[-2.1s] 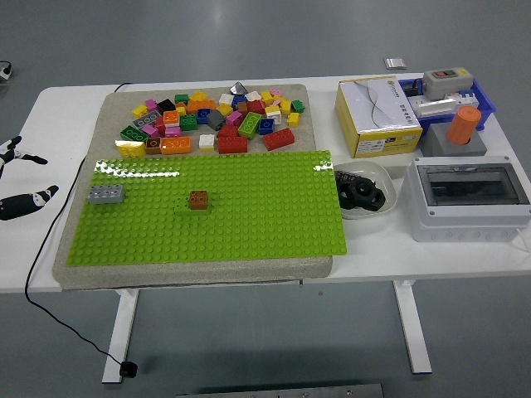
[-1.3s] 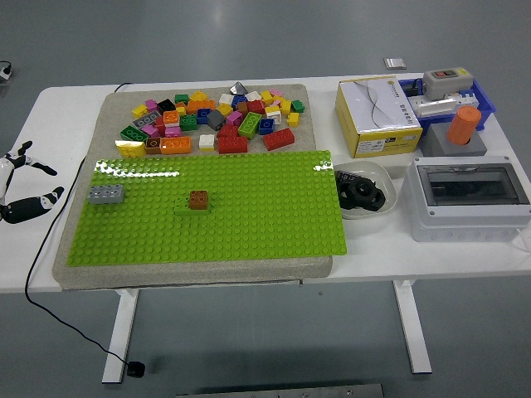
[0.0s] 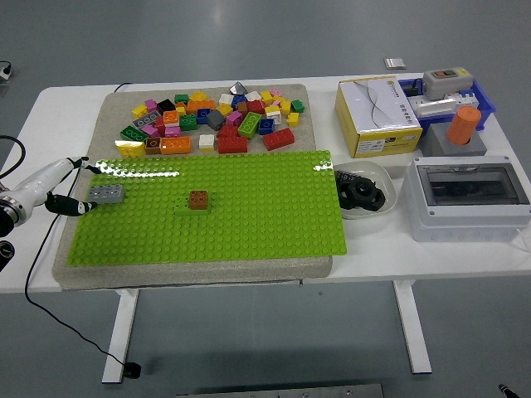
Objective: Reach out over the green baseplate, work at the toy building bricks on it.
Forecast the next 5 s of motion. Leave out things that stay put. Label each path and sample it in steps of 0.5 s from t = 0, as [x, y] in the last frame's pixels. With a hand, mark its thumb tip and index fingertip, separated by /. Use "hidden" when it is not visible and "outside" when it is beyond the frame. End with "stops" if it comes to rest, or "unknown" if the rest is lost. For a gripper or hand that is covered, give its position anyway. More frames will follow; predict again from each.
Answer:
grey toy brick: [106, 194] [106, 194] [106, 194] [106, 194] [106, 194] [106, 194] [106, 194] [106, 194] [106, 194] [105, 203] [103, 213]
left robot hand: [96, 204]/[100, 172] [102, 207]/[105, 171] [100, 210]/[103, 181] [101, 207]/[104, 183] [102, 207]/[105, 183] [101, 205]/[104, 182] [98, 201]/[101, 177] [94, 187]/[93, 158] [87, 160]/[77, 124] [66, 147]/[46, 96] [66, 147]/[46, 97]
right robot hand: [501, 396]/[500, 386] [500, 396]/[498, 381] [500, 396]/[498, 377] [499, 396]/[495, 378] [497, 396]/[492, 379] [496, 396]/[492, 378] [495, 396]/[493, 381] [496, 396]/[494, 387] outside outside outside
human hand on the left: outside outside outside outside outside outside outside [53, 98]/[48, 114] [108, 185]/[90, 212] [103, 193]/[95, 212] [104, 199]/[86, 220]
human hand on the right: outside outside outside outside outside outside outside outside [229, 13]/[231, 18] [239, 17]/[242, 22] [234, 16]/[236, 21]

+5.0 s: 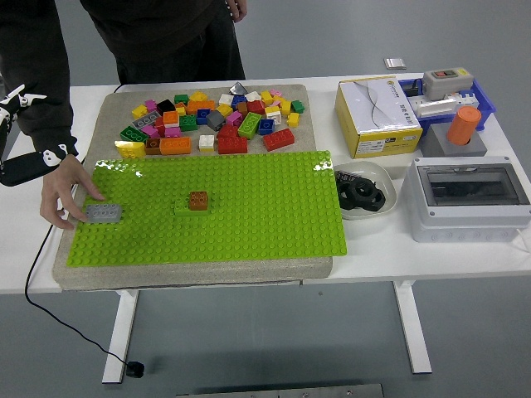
grey toy brick: [103, 213] [103, 213] [103, 213] [103, 213] [103, 213] [103, 214] [102, 217] [101, 226] [100, 233] stops
small pink toy brick: [151, 104] [151, 104] [151, 104] [151, 104] [151, 104] [151, 105] [150, 107] [149, 113] [147, 118] stops
green baseplate: [209, 208] [209, 208] [209, 208] [209, 208] [209, 208] [209, 209] [209, 212] [210, 220] [211, 226] stops
left robot hand: [66, 147]/[46, 97] [85, 176]/[86, 145] [94, 218]/[101, 182] [100, 212]/[109, 176] [104, 222]/[113, 188] [99, 215]/[107, 179] [109, 200]/[112, 158] [99, 198]/[99, 153] [97, 220]/[101, 177] [95, 243]/[102, 206] [99, 246]/[106, 210]
human hand on the left: [104, 199]/[86, 220] [123, 97]/[111, 107] [130, 70]/[121, 76] [145, 56]/[139, 70] [144, 79]/[132, 84] [150, 81]/[121, 87] [149, 82]/[119, 90] [148, 87]/[116, 94] [146, 91]/[114, 99] stops
human hand on the right: [234, 16]/[236, 21] [239, 20]/[241, 24] [265, 29]/[267, 35] [287, 37]/[290, 42] [282, 68]/[292, 77] [294, 70]/[308, 80] [298, 77]/[315, 84] [298, 81]/[315, 87] stops

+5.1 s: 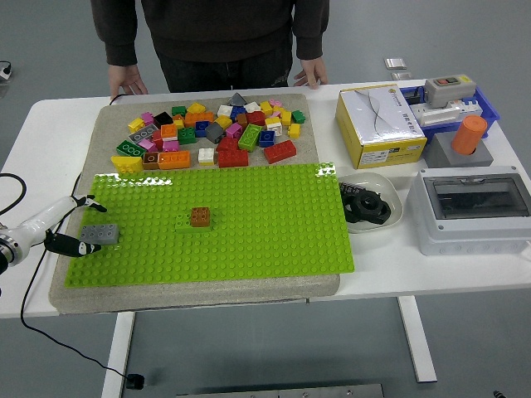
small pink toy brick: [147, 119] [147, 119] [147, 119] [147, 119] [148, 119] [146, 113] [143, 106] [145, 104] [144, 103] [143, 106] [142, 108]
left robot hand: [100, 247]/[106, 211] [102, 247]/[106, 218] [104, 243]/[107, 223] [107, 244]/[111, 225] [107, 243]/[111, 223] [106, 240]/[109, 219] [104, 236]/[106, 214] [101, 227]/[106, 221] [102, 228]/[110, 223] [103, 229]/[113, 213] [100, 232]/[110, 214]
human hand on the left: [146, 92]/[114, 99] [149, 92]/[120, 97] [155, 89]/[131, 96] [144, 83]/[132, 86] [152, 107]/[140, 111] [152, 108]/[139, 113] [147, 102]/[135, 107] [146, 98]/[138, 108] [145, 97]/[137, 106] [145, 100]/[136, 109] [144, 101]/[134, 111]
human hand on the right: [295, 80]/[314, 88] [294, 80]/[310, 88] [295, 79]/[308, 87] [295, 79]/[308, 87] [297, 72]/[307, 84] [295, 70]/[304, 83] stops

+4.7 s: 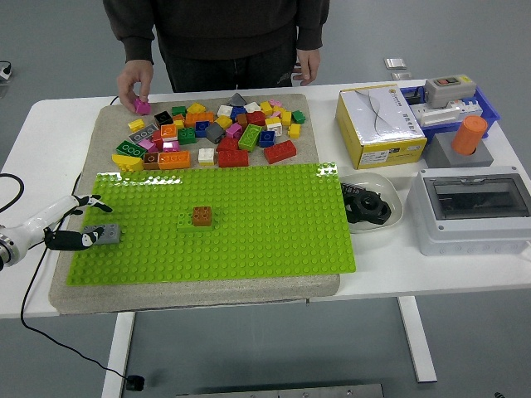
grey toy brick: [101, 234] [101, 234] [101, 234] [101, 234] [101, 234] [101, 234] [103, 234] [104, 230] [101, 216] [125, 207] [147, 211]
left robot hand: [102, 229]/[112, 211] [99, 234]/[109, 215] [97, 232]/[108, 213] [98, 246]/[106, 212] [97, 252]/[102, 209] [98, 254]/[103, 221] [100, 246]/[108, 224] [101, 238]/[109, 220] [99, 226]/[106, 206] [122, 217]/[130, 197] [144, 221]/[151, 201]
human hand on the right: [295, 72]/[302, 85] [294, 73]/[301, 85] [294, 73]/[301, 85] [294, 73]/[300, 85] [294, 73]/[300, 85] [294, 73]/[300, 85] [294, 73]/[301, 85] [297, 75]/[301, 84] [286, 12]/[293, 28] outside outside

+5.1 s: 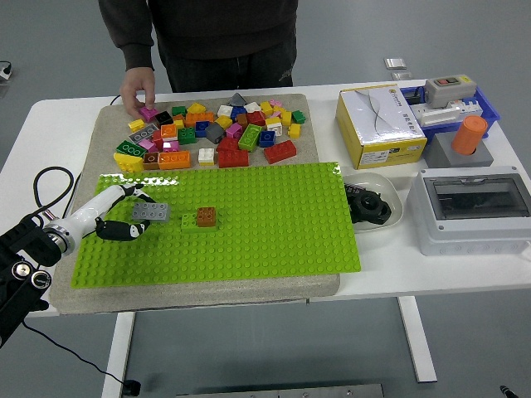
grey toy brick: [151, 212] [153, 218] [92, 182] [1, 129] hidden hidden hidden [24, 125] [120, 202] [139, 217] [146, 226]
left robot hand: [149, 222]/[155, 202] [150, 227]/[157, 208] [112, 206]/[119, 185] outside outside outside outside outside [118, 213]/[123, 192] [137, 227]/[144, 207] [144, 237]/[150, 216]

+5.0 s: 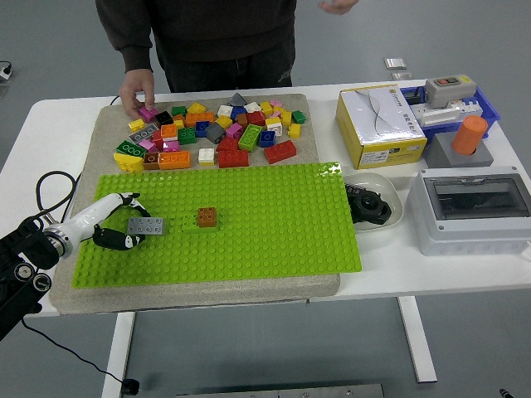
grey toy brick: [146, 226] [150, 220] [155, 218] [159, 221] stops
small pink toy brick: [149, 114] [148, 114] [96, 127] [90, 196] hidden hidden hidden hidden hidden hidden hidden
left robot hand: [144, 237]/[150, 216] [149, 230]/[154, 210] [153, 228]/[159, 209] [157, 231]/[163, 211] [160, 231]/[166, 212] [159, 232]/[165, 212] [159, 231]/[165, 211] [161, 231]/[168, 212] [158, 231]/[165, 211] [159, 233]/[165, 210] [160, 235]/[167, 202]
human hand on the left: [149, 108]/[139, 117] [149, 109]/[139, 118] [95, 119]/[86, 133] [90, 193]/[82, 207] [96, 159]/[87, 168] [103, 53]/[96, 58] [66, 21]/[60, 18] outside outside outside outside
human hand on the right: [320, 5]/[334, 11] [299, 60]/[304, 65] [291, 61]/[295, 67] [272, 40]/[275, 44] [262, 36]/[265, 39] [254, 48]/[258, 51] [174, 54]/[182, 56] [51, 72]/[61, 77] outside outside outside

